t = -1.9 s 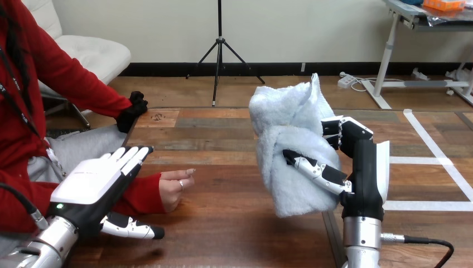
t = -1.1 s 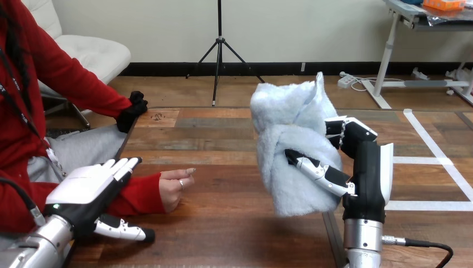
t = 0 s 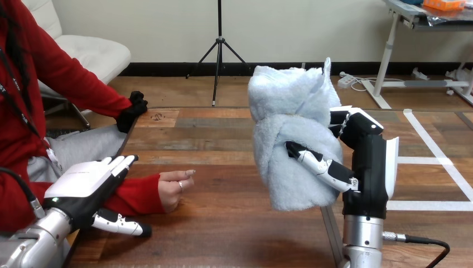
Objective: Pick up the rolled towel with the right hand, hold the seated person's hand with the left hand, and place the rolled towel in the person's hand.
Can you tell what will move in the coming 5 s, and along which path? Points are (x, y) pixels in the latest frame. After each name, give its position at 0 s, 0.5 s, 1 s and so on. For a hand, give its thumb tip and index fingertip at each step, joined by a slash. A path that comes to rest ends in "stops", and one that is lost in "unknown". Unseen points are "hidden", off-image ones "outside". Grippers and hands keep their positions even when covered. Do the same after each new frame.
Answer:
light blue rolled towel: (296, 137) (299, 136) (298, 138) (297, 137) (297, 136) (299, 134) (299, 132) (300, 129) (302, 126) stops
left robot hand: (150, 231)/(137, 157) (140, 221)/(122, 145) (136, 217)/(118, 140) (136, 216)/(121, 146) (137, 215)/(124, 153) (137, 215)/(125, 160) (137, 215)/(126, 166) (137, 215)/(127, 172) (138, 214)/(129, 175) stops
right robot hand: (286, 145)/(310, 117) (289, 144)/(313, 116) (288, 147)/(313, 118) (288, 146)/(313, 117) (289, 145)/(315, 115) (291, 144)/(317, 113) (291, 142)/(318, 111) (292, 141)/(320, 110) (294, 138)/(323, 107) (295, 138)/(324, 106) (298, 138)/(326, 107)
person's bare hand (right in image): (194, 172)/(193, 181) (194, 174)/(193, 183) (195, 173)/(194, 183) (196, 173)/(194, 183) (196, 173)/(194, 183) (196, 173)/(194, 183) (196, 173)/(194, 183) (196, 173)/(195, 183) (198, 174)/(196, 185) (202, 177)/(198, 186) (204, 179)/(200, 189)

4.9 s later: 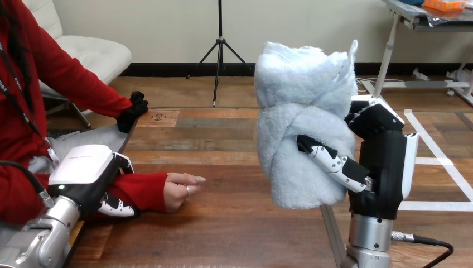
light blue rolled towel: (305, 125) (304, 125) (302, 124) (302, 124) (301, 128) (295, 137) (289, 146) (286, 155) (281, 163) (277, 169) (275, 170)
left robot hand: (139, 212)/(132, 178) (140, 212)/(132, 177) (140, 212)/(133, 176) (140, 212)/(134, 176) (140, 212)/(134, 177) (144, 214)/(138, 178) (149, 218)/(143, 181) (154, 222)/(150, 185) (158, 226)/(157, 189) (163, 225)/(164, 189) (171, 222)/(173, 185)
right robot hand: (298, 138)/(327, 107) (296, 138)/(325, 106) (295, 137)/(323, 106) (295, 137)/(324, 106) (293, 139)/(321, 109) (288, 146)/(315, 117) (282, 154)/(308, 125) (278, 160)/(302, 134) (272, 167)/(294, 141) (266, 171)/(287, 144) (263, 172)/(283, 145)
person's bare hand (right in image): (204, 179)/(200, 189) (205, 178)/(201, 187) (206, 176)/(202, 186) (207, 177)/(203, 187) (208, 178)/(204, 188) (210, 180)/(206, 190) (214, 183)/(209, 193) (219, 195)/(214, 205) (221, 206)/(220, 216) (226, 212)/(230, 222) (231, 209)/(243, 225)

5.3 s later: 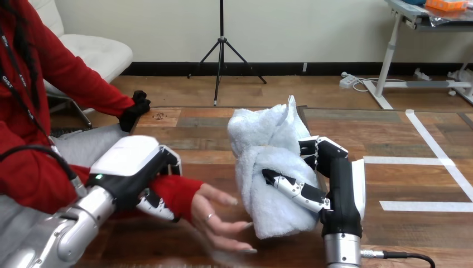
light blue rolled towel: (274, 170) (264, 167) (257, 162) (253, 157) (256, 159) (259, 163) (257, 159) stops
left robot hand: (177, 219)/(178, 181) (192, 208)/(191, 168) (199, 200)/(199, 159) (202, 194)/(202, 153) (203, 194)/(205, 153) stops
right robot hand: (262, 172)/(283, 145) (253, 172)/(273, 143) (247, 170)/(266, 139) (244, 167)/(264, 134) (246, 173)/(268, 138) (251, 178)/(273, 141) (248, 176)/(272, 138) stops
person's bare hand (right in image): (236, 202)/(251, 224) (248, 188)/(266, 211) (250, 185)/(274, 204) (244, 187)/(275, 197) (239, 192)/(273, 203) (234, 193)/(273, 210) (226, 186)/(267, 210) stops

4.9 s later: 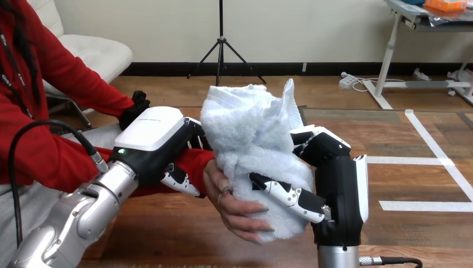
light blue rolled towel: (257, 159) (257, 159) (255, 151) (254, 138) (253, 133) (256, 134) (260, 135) (265, 134) (273, 128) (281, 126) (284, 132)
left robot hand: (204, 195)/(206, 152) (204, 195)/(206, 151) (207, 194)/(208, 143) (213, 193)/(212, 129) (216, 192)/(215, 118) (219, 196)/(219, 116) (222, 199)/(222, 117) (225, 201)/(224, 115) (227, 200)/(221, 104) (229, 199)/(219, 104) (232, 205)/(217, 110)
right robot hand: (250, 176)/(273, 138) (249, 176)/(272, 138) (251, 176)/(276, 128) (252, 172)/(284, 114) (252, 170)/(289, 109) (256, 168)/(292, 108) (260, 167)/(297, 107) (265, 165)/(303, 106) (269, 162)/(316, 99) (273, 161)/(332, 95) (280, 162)/(335, 93)
person's bare hand (right in image): (226, 186)/(268, 209) (228, 188)/(267, 208) (232, 188)/(271, 204) (242, 188)/(272, 199) (252, 191)/(274, 196) (260, 194)/(278, 197) (267, 196)/(281, 197) (272, 194)/(283, 197) (277, 187)/(286, 194) (283, 187)/(288, 195) (284, 186)/(288, 192)

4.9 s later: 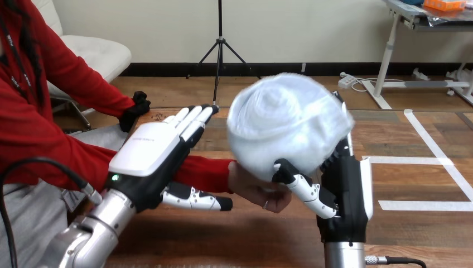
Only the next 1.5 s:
light blue rolled towel: (285, 133) (277, 125) (269, 116) (262, 109)
left robot hand: (231, 204)/(217, 109) (234, 212)/(218, 118) (237, 221)/(219, 126) (239, 228)/(220, 133)
right robot hand: (279, 162)/(336, 93) (287, 165)/(333, 95) (294, 167)/(330, 98) (301, 169)/(327, 101)
person's bare hand (right in image): (285, 187)/(289, 194) (280, 176)/(283, 182) (275, 164)/(278, 171) (271, 155)/(273, 161)

